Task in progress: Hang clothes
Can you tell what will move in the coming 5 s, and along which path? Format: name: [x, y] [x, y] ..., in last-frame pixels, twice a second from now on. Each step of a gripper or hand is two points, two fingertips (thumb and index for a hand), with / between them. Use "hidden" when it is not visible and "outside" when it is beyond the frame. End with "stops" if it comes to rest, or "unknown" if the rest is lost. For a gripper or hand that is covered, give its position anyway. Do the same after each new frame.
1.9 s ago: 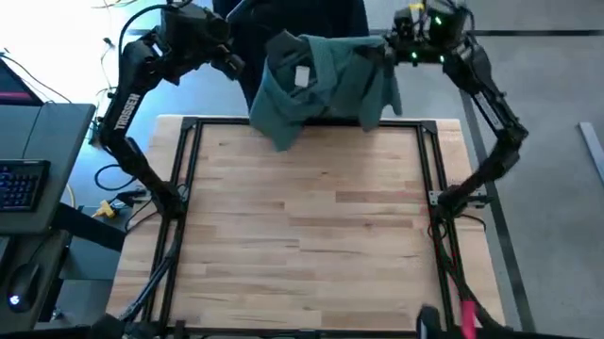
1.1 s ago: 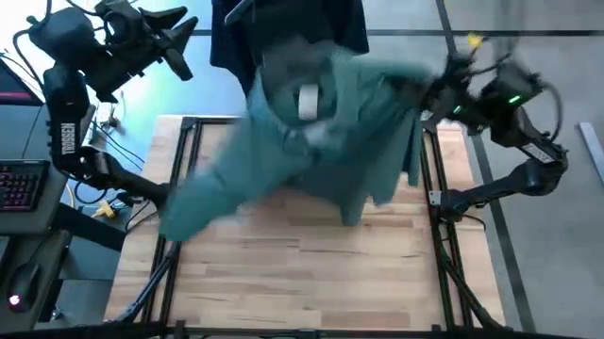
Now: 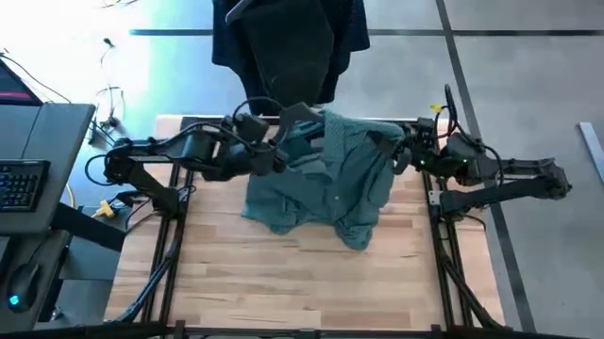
teal collared shirt: [323, 179] [323, 179] [324, 179] [325, 180] [324, 180] [319, 185] [313, 191] [307, 198] stops
gray clothes hanger: [316, 135] [317, 133] [318, 135] [319, 137] [318, 137] [314, 149] [310, 165] [308, 177] [308, 178] [308, 178] [302, 178]
left gripper: [294, 151]/[293, 166] [319, 143]/[316, 160] [322, 142]/[320, 160] [325, 140]/[323, 160] [326, 141]/[324, 158] [322, 151]/[320, 161] [320, 165]/[318, 172] [321, 179]/[320, 186] [321, 179]/[320, 186] [321, 179]/[320, 186] [313, 182]/[312, 189]
right gripper: [369, 133]/[368, 138] [368, 129]/[367, 135] [371, 134]/[370, 139] [374, 138]/[373, 143] [375, 144]/[374, 148] [380, 149]/[381, 162] [370, 157]/[372, 172] [347, 165]/[351, 175] [346, 165]/[350, 176] [345, 165]/[349, 177] [343, 178]/[347, 185]

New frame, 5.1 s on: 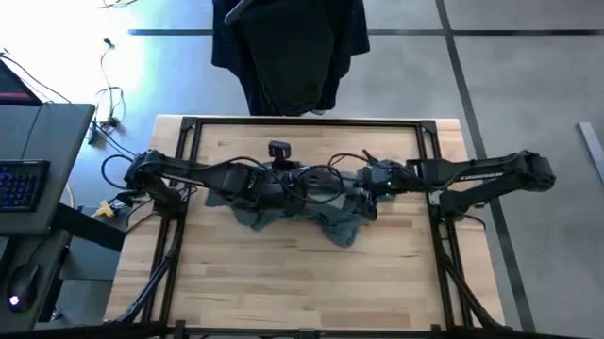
teal collared shirt: [302, 198] [296, 194] [295, 195] [294, 197] [297, 198] [297, 197] [293, 197] [288, 201] [284, 206] stops
gray clothes hanger: [300, 178] [293, 172] [293, 175] [294, 176] [296, 178] [297, 175] [296, 172] [293, 172] [291, 175] [300, 177] [316, 178]
left gripper: [311, 183]/[311, 189] [305, 180]/[304, 186] [306, 180]/[305, 187] [306, 182]/[305, 189] [305, 183]/[304, 189] [302, 177]/[301, 184] [298, 171]/[297, 177] [296, 169]/[295, 175] [296, 171]/[295, 177] [294, 171]/[293, 180] [292, 171]/[290, 184]
right gripper: [343, 181]/[346, 186] [361, 171]/[361, 178] [352, 169]/[354, 175] [347, 172]/[348, 181] [366, 167]/[367, 173] [365, 163]/[366, 169] [361, 161]/[362, 167] [362, 154]/[362, 166] [367, 143]/[365, 164] [362, 147]/[360, 166] [349, 160]/[350, 171]

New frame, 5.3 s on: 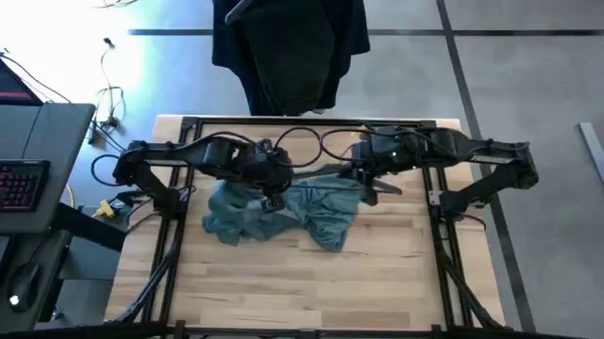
teal collared shirt: [284, 210] [284, 210] [284, 210] [243, 220] [242, 218] stops
gray clothes hanger: [326, 179] [400, 162] [411, 147] [383, 171] [380, 183] [377, 195] [376, 202] stops
left gripper: [291, 171]/[289, 186] [291, 173]/[285, 190] [326, 196]/[316, 207] [294, 209]/[287, 218] [291, 188]/[283, 200] [287, 168]/[280, 181] [280, 135]/[273, 149] [268, 84]/[261, 97] [256, 33]/[249, 44] [249, 2]/[242, 13] [249, 4]/[244, 12]
right gripper: [342, 169]/[343, 174] [387, 151]/[389, 156] [410, 135]/[412, 140] [389, 158]/[391, 164] [388, 167]/[390, 173] [388, 176]/[390, 182] [383, 175]/[385, 182] [370, 161]/[374, 168] [357, 146]/[363, 153] [348, 137]/[356, 144] [347, 135]/[354, 142]
hand on the left: outside outside outside outside outside outside outside outside outside [202, 265]/[171, 243] [200, 281]/[172, 258]

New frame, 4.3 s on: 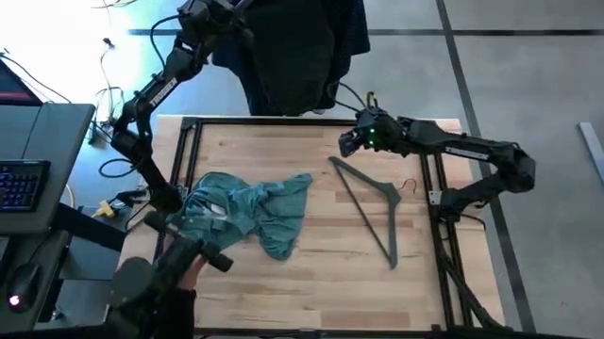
gray clothes hanger: [376, 202] [376, 202] [376, 202] [376, 202] [376, 202] [376, 202] [377, 204] [381, 213] [385, 219] [384, 213] [383, 209]
dark folded jeans: [289, 52] [290, 51] [292, 51] [293, 51] [303, 76] [311, 113] [324, 134] [335, 160] [346, 179] [351, 171] [354, 168]
gray clothes hanger: [278, 4] [280, 3] [282, 2] [283, 1] [324, 30] [344, 90] [352, 105] [357, 102] [363, 100] [373, 99] [379, 99]
left gripper: [249, 2]/[242, 13] [249, 3]/[243, 13] [249, 4]/[245, 12] [249, 6]/[247, 11] [254, 40]/[254, 45] [276, 81]/[275, 86] [283, 97]/[282, 103] [268, 105]/[266, 115] [262, 115]/[259, 128] [287, 136]/[288, 146] [307, 138]/[309, 152]
right gripper: [349, 137]/[357, 145] [347, 136]/[355, 143] [345, 134]/[353, 141] [343, 132]/[351, 139] [373, 70]/[365, 85] [385, 64]/[382, 84] [385, 86]/[385, 94] [385, 82]/[385, 90] [386, 79]/[386, 86] [390, 78]/[390, 85] [392, 79]/[392, 86]
hand on the left: [203, 258]/[170, 237] [201, 274]/[172, 252] [198, 291]/[174, 266] [196, 307]/[176, 281] [189, 330]/[170, 316] outside outside outside outside outside outside

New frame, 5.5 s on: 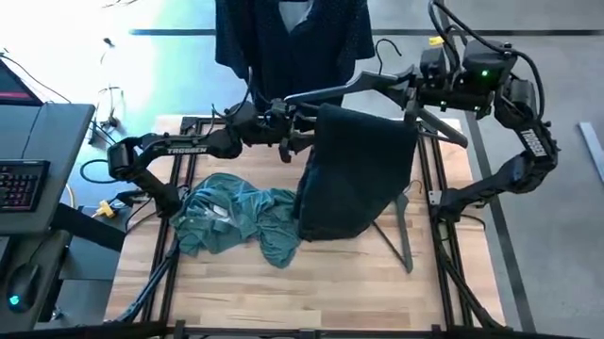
dark folded jeans: [355, 171] [354, 175] [353, 174] [353, 174] [354, 174] [350, 166] [336, 151] [329, 160] [323, 168] [323, 164] [326, 160]
gray clothes hanger: [377, 102] [375, 105] [375, 105] [375, 105] [370, 105] [360, 102] [354, 97] [352, 104] [349, 110] [349, 105] [357, 108]
left gripper: [319, 113]/[318, 138] [316, 121]/[313, 145] [312, 129]/[308, 143] [323, 125]/[322, 144] [340, 122]/[338, 136] [341, 122]/[339, 127] [331, 114]/[329, 120] [324, 120]/[321, 126] [317, 126]/[315, 132] [315, 125]/[312, 131] [315, 116]/[312, 122]
right gripper: [390, 82]/[390, 89] [385, 86]/[385, 93] [383, 86]/[383, 93] [383, 86]/[383, 93] [382, 86]/[382, 94] [383, 85]/[383, 92] [387, 82]/[387, 90] [378, 88]/[379, 95] [368, 94]/[369, 100] stops

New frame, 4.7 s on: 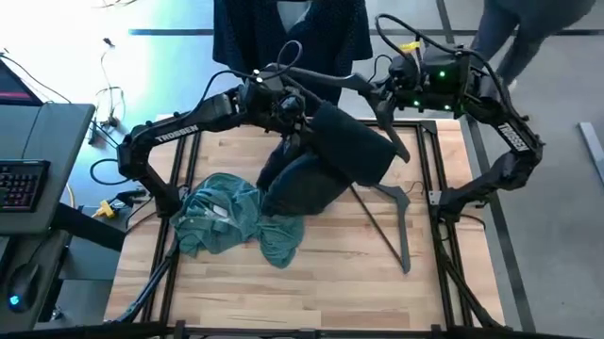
dark folded jeans: [323, 162] [327, 159] [292, 131] [229, 162] [226, 186] [240, 205] [248, 210] stops
gray clothes hanger: [351, 101] [361, 113] [375, 116] [372, 144] [369, 161] [367, 174] [370, 187] [374, 193] stops
left gripper: [314, 124]/[311, 130] [315, 111]/[312, 117] [240, 76]/[238, 83] [228, 88]/[226, 96] [243, 127]/[237, 133] [259, 169]/[250, 174] [265, 173]/[250, 178] [264, 112]/[252, 119] [261, 38]/[250, 45] [253, 6]/[243, 13] [246, 1]/[239, 6]
right gripper: [369, 89]/[370, 95] [360, 97]/[363, 103] [361, 97]/[364, 103] [368, 123]/[370, 128] [372, 141]/[374, 147] [375, 157]/[376, 162] [380, 164]/[384, 174] [383, 160]/[390, 173] [383, 156]/[391, 168] [383, 151]/[389, 163] [383, 146]/[389, 159]
hand on the left: outside outside outside outside outside outside outside outside [199, 285]/[157, 264] [197, 260]/[159, 238] [196, 228]/[164, 206]

